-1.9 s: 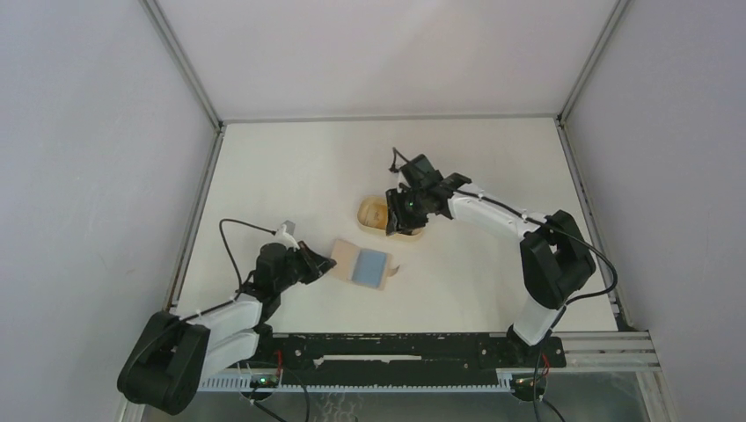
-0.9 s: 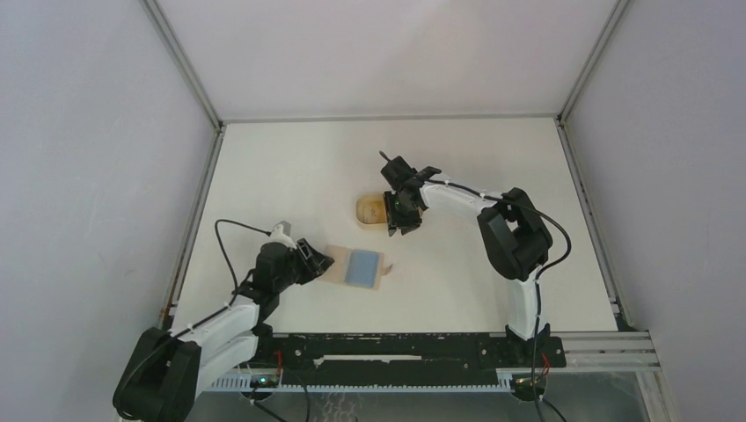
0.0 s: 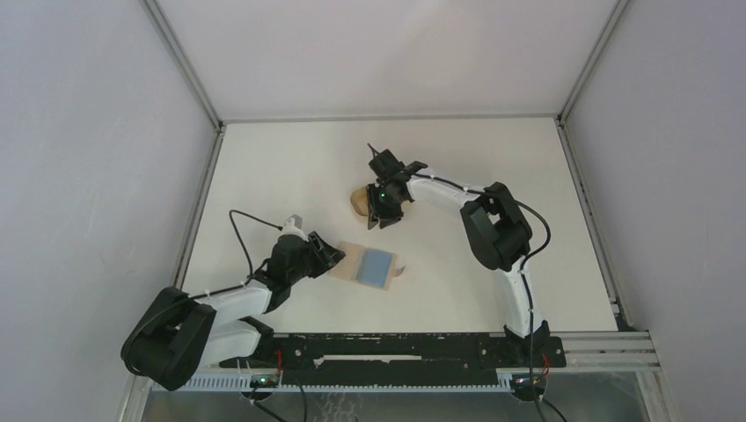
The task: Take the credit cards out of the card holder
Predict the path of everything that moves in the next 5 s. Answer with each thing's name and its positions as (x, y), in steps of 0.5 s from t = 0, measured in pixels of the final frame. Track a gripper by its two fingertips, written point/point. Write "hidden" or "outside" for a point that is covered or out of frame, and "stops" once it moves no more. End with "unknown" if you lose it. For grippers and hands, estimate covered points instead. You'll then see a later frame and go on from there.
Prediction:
beige oval tray: (381, 204) (378, 193) stops
robot's right gripper: (371, 226)/(381, 226) (360, 199)/(371, 201) (386, 224)/(396, 225) (411, 254)/(422, 255) (411, 257)/(419, 258) (409, 264)/(417, 265) (402, 260)/(409, 261) (402, 264)/(407, 265) (404, 266)/(406, 266) (405, 266)/(405, 266) (393, 265)/(393, 265)

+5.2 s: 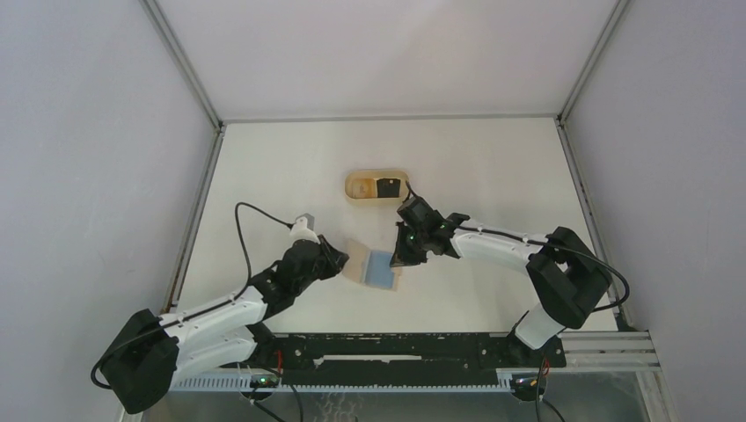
tan card holder: (372, 266) (367, 267) (371, 268) (378, 269) (387, 270) (395, 270) stops
robot's left gripper: (344, 257)/(346, 256) (343, 260)/(352, 258) (335, 261)/(349, 256) (356, 265)/(368, 261) (368, 268)/(381, 266) (382, 267)/(396, 265) (384, 261)/(399, 259) (405, 267)/(418, 265) (399, 270)/(411, 263) (396, 270)/(404, 263) (396, 269)/(396, 269)
robot's right gripper: (392, 264)/(392, 264) (391, 264)/(391, 264) (393, 263)/(393, 263) (398, 266)/(398, 266) (399, 266)/(399, 266) (401, 267)/(401, 267) (408, 267)/(408, 267) (416, 268)/(416, 268) (420, 266)/(420, 266) (411, 267)/(411, 267) (402, 262)/(402, 262)

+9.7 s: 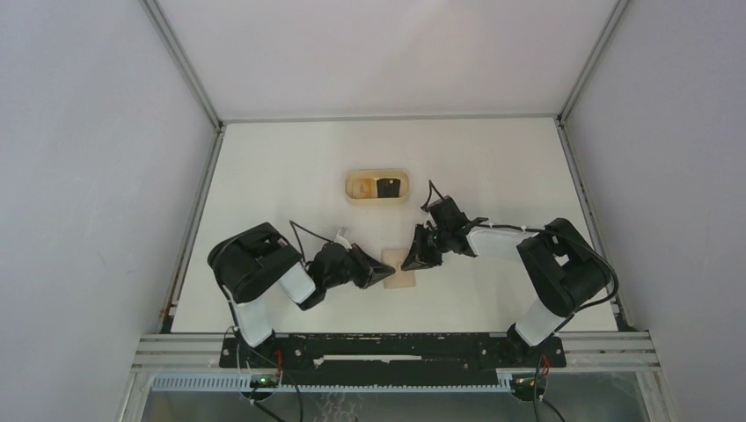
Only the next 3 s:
robot's left gripper: (394, 269)/(394, 269) (396, 269)/(396, 269) (394, 270)/(394, 270) (388, 261)/(388, 261) (335, 216)/(361, 208) (270, 197)/(298, 187) (274, 199)/(301, 190)
robot's right gripper: (403, 268)/(403, 268) (401, 267)/(404, 268) (402, 272)/(402, 272) (399, 254)/(413, 255) (426, 200)/(449, 204) (446, 190)/(474, 198) (452, 187)/(480, 196)

